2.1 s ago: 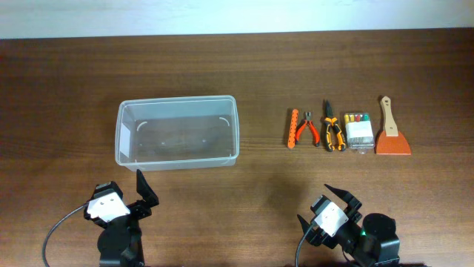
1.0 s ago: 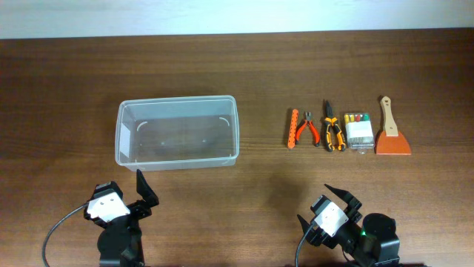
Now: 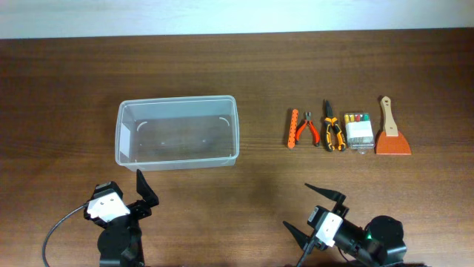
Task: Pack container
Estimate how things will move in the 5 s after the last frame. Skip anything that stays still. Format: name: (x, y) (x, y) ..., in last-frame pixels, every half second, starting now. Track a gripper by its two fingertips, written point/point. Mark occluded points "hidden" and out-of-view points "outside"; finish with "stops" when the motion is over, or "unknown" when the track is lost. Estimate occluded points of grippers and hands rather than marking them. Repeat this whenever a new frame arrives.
clear plastic container: (177, 132) (177, 132) (177, 132) (177, 132) (177, 132) (180, 132) (193, 133) (206, 134) (218, 130) (225, 125) (225, 125)
robot's right gripper: (286, 222)/(306, 186) (302, 184)/(335, 161) (302, 182)/(333, 167) (289, 89)/(327, 80) (228, 102)/(264, 95) (236, 121)/(250, 119) (240, 135)/(243, 134) (257, 138)/(257, 138) (279, 132)/(281, 132) (279, 120)/(293, 119) (360, 59)/(398, 66)

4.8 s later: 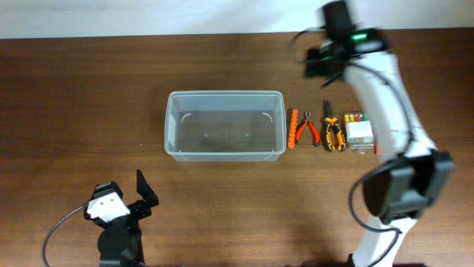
orange scraper with wooden handle: (392, 130) (392, 130) (392, 130) (391, 130) (389, 131) (389, 131) (389, 131) (389, 131) (388, 131) (391, 120) (396, 102)
robot's right gripper: (309, 71)/(337, 73) (393, 81)/(429, 88) (375, 119)/(405, 125) (373, 125)/(398, 130) (378, 128)/(392, 131) (379, 127)/(391, 129) (379, 124)/(392, 127) (376, 126)/(395, 130) (380, 127)/(390, 129) (382, 126)/(389, 128) (392, 100)/(401, 102)

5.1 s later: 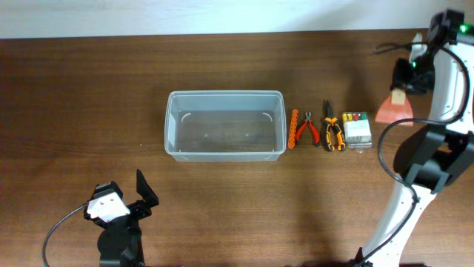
orange scraper with wooden handle: (397, 99) (313, 86) (219, 108) (239, 130) (240, 140) stops
clear case of coloured screwdrivers: (357, 131) hidden (357, 131) (357, 131) (357, 131) (357, 131) (357, 131) (357, 131) (358, 131) (360, 126) (337, 79)
robot's right gripper: (392, 90)/(401, 92) (318, 56)/(327, 55) (210, 108)/(213, 100) (232, 133)/(234, 126) (238, 133)/(251, 104) (360, 43)/(401, 25) (381, 89)/(414, 98) (346, 114)/(377, 115) (342, 129)/(372, 129) (344, 135)/(367, 135) (357, 75)/(377, 74)

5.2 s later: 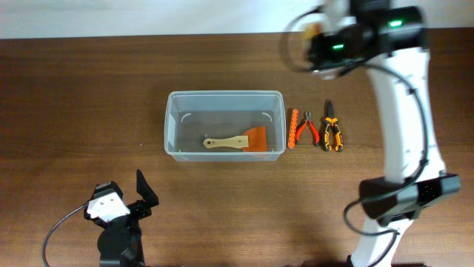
clear case of coloured screwdrivers: (320, 50) (251, 102) (207, 132) (201, 128) stops
orange and black long-nose pliers: (332, 129) (332, 129) (332, 129) (332, 129) (332, 129) (332, 129) (333, 129) (335, 122) (319, 93) (274, 88) (240, 120)
robot's right gripper: (310, 56)/(331, 50) (219, 128)/(226, 110) (200, 131)/(202, 111) (206, 118)/(219, 84) (348, 53)/(382, 50) (334, 122)/(355, 124) (336, 137)/(350, 139) (338, 138)/(339, 138) (348, 86)/(349, 86) (266, 112)/(267, 110) (247, 115)/(247, 113)

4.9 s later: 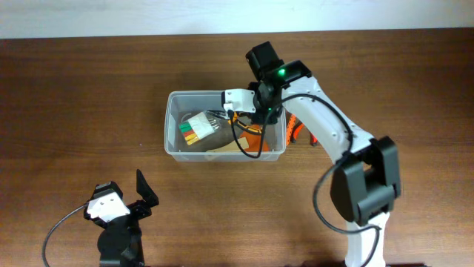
small red-handled cutters: (305, 129) (305, 129) (305, 129) (305, 129) (306, 129) (307, 128) (308, 128) (281, 106) (253, 84) (228, 132) (228, 134)
robot's right gripper: (250, 115)/(250, 113) (241, 110)/(243, 96) (292, 66)/(313, 53) (319, 115)/(334, 116) (314, 136)/(326, 137) (312, 134)/(322, 134) (315, 134)/(319, 135) (321, 110)/(322, 110) (261, 87)/(262, 86) (238, 123)/(238, 122) (254, 93)/(259, 83)

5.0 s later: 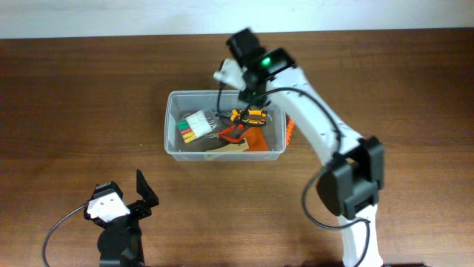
orange socket rail: (291, 128) (291, 128) (291, 128) (290, 128) (293, 126) (294, 118) (288, 84) (234, 120) (206, 137) (197, 138) (198, 138)
robot's right gripper: (254, 93)/(259, 83) (323, 70)/(339, 70) (291, 100)/(305, 103) (280, 116)/(294, 121) (285, 124)/(289, 125) (305, 108)/(308, 109) (282, 76)/(286, 75) (217, 130)/(217, 125) (216, 151)/(213, 119) (233, 97)/(256, 60) (310, 92)/(361, 59)

